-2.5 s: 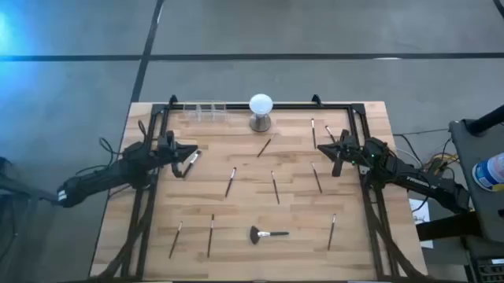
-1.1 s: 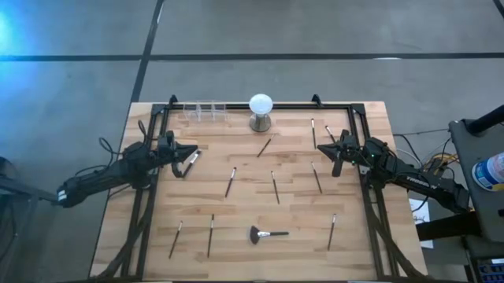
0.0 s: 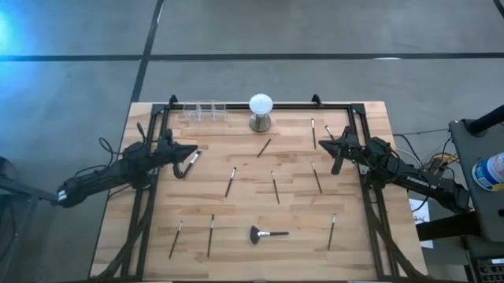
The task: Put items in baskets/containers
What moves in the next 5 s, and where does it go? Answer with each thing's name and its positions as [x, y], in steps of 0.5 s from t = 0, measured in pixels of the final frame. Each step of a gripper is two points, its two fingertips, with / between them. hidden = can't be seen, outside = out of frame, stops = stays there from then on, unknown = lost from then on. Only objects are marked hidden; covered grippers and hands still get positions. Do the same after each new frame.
robot's right gripper: [318, 142]/[318, 142] [325, 133]/[325, 133] [319, 128]/[319, 128] [309, 125]/[309, 125] [317, 128]/[317, 128] [315, 131]/[319, 130] [308, 127]/[312, 126] [311, 125]/[317, 124] [311, 124]/[313, 123] [311, 124]/[311, 124] [307, 123]/[308, 123]

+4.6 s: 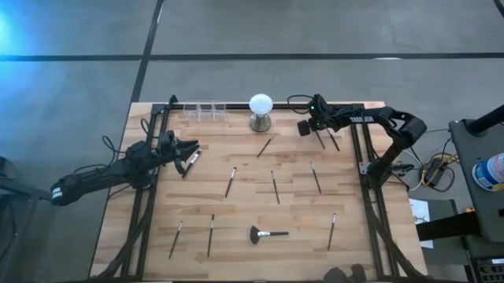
slim black makeup brush: [317, 135] [314, 135] [301, 140] [278, 145] [254, 149] [241, 149] [239, 149] [231, 142] [199, 108] [185, 95] [184, 94]
robot's left gripper: [199, 145]/[200, 148] [198, 142]/[200, 145] [200, 144]/[201, 147] [205, 144]/[206, 148] [217, 146]/[218, 153] [231, 144]/[232, 152] [241, 140]/[242, 148] [239, 138]/[239, 139] [203, 98]/[203, 99] [188, 88]/[188, 88] [187, 87]/[187, 87]
robot's right gripper: [310, 125]/[311, 124] [305, 123]/[305, 123] [292, 128]/[292, 128] [273, 139]/[273, 138] [249, 140]/[249, 140] [236, 140]/[236, 139] [235, 141]/[235, 140] [236, 140]/[236, 139] [244, 137]/[244, 134] stops

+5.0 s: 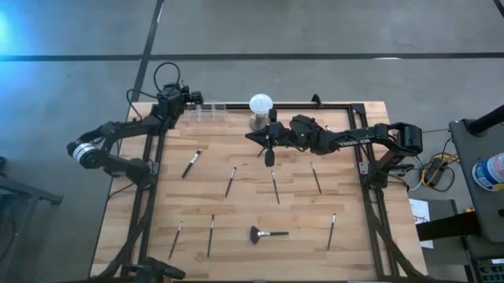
slim black makeup brush: [184, 94] [186, 98] hidden hidden hidden [187, 105] [187, 105] [187, 105] [187, 105] [187, 105] hidden
thick black makeup brush: [191, 164] [191, 164] [191, 164] [191, 164] [191, 164] [191, 164] [191, 164] [191, 164] [190, 163] [192, 133] [189, 104]
robot's left gripper: [187, 87]/[187, 87] [188, 93]/[190, 93] [189, 94]/[190, 94] [187, 93]/[188, 93] [198, 114]/[198, 114] [201, 147]/[201, 147] [199, 154]/[203, 156] [195, 154]/[200, 157] [195, 157]/[196, 158] [206, 120]/[207, 120] [192, 89]/[192, 89]
robot's right gripper: [246, 136]/[246, 136] [246, 135]/[246, 135] [246, 136]/[246, 136] [246, 136]/[246, 136] [249, 134]/[249, 134] [263, 125]/[263, 125] [271, 123]/[271, 123] stops

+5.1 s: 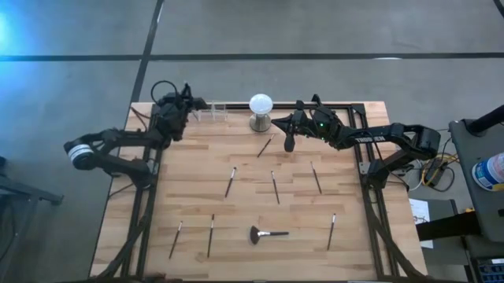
robot's left gripper: [188, 87]/[188, 87] [182, 88]/[183, 88] [185, 91]/[185, 91] [186, 93]/[187, 93] [185, 92]/[188, 92] [202, 104]/[202, 104] [222, 129]/[222, 129] [231, 135]/[231, 135] [234, 137]/[234, 137] stops
robot's right gripper: [271, 121]/[271, 121] [271, 121]/[271, 121] [271, 121]/[271, 121] [271, 121]/[271, 121] [271, 121]/[271, 121] [271, 123]/[271, 123] [288, 138]/[288, 138] [318, 166]/[318, 166] [322, 167]/[323, 167] [313, 164]/[317, 163] [311, 165]/[314, 165]

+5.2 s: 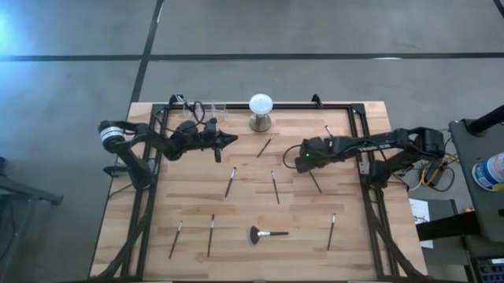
slim black makeup brush: [313, 178] [310, 180] [307, 182] [305, 183] [304, 182] [302, 178] hidden [269, 147] [265, 145] stops
robot's left gripper: [238, 138]/[238, 138] [238, 138]/[238, 138] [238, 138]/[238, 138] [238, 139]/[238, 139] [238, 139]/[238, 139] [238, 139]/[238, 139] [242, 140]/[242, 140] [255, 144]/[256, 149] [261, 140]/[261, 147] [264, 138]/[264, 145] [265, 141]/[265, 141]
robot's right gripper: [308, 164]/[311, 163] [304, 167]/[309, 165] [298, 164]/[303, 163] [294, 170]/[299, 168] [294, 169]/[294, 169] [292, 162]/[292, 162] [281, 147]/[281, 147] [269, 140]/[269, 140] [265, 140]/[265, 140] stops

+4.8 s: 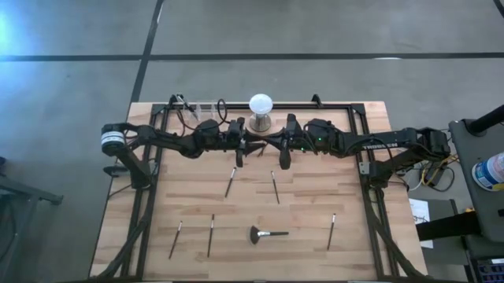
slim black makeup brush: [263, 144] [262, 143] hidden [194, 94] [190, 96] [187, 100] [187, 104] stops
robot's left gripper: [264, 138]/[265, 143] [264, 136]/[264, 137] [239, 112]/[239, 112] [201, 87]/[201, 87] [190, 86]/[190, 86] [189, 97]/[189, 97] [188, 98]/[190, 97] [191, 91]/[194, 92] [217, 118]/[217, 118] [230, 128]/[230, 128] [231, 131]/[231, 131]
robot's right gripper: [263, 138]/[263, 138] [263, 138]/[263, 138] [266, 140]/[266, 138] [268, 140]/[268, 140] [268, 141]/[269, 141] [269, 142]/[269, 142] [269, 142]/[269, 142] [269, 142]/[269, 142] [280, 137]/[280, 137] [298, 136]/[298, 136] [322, 135]/[323, 134]

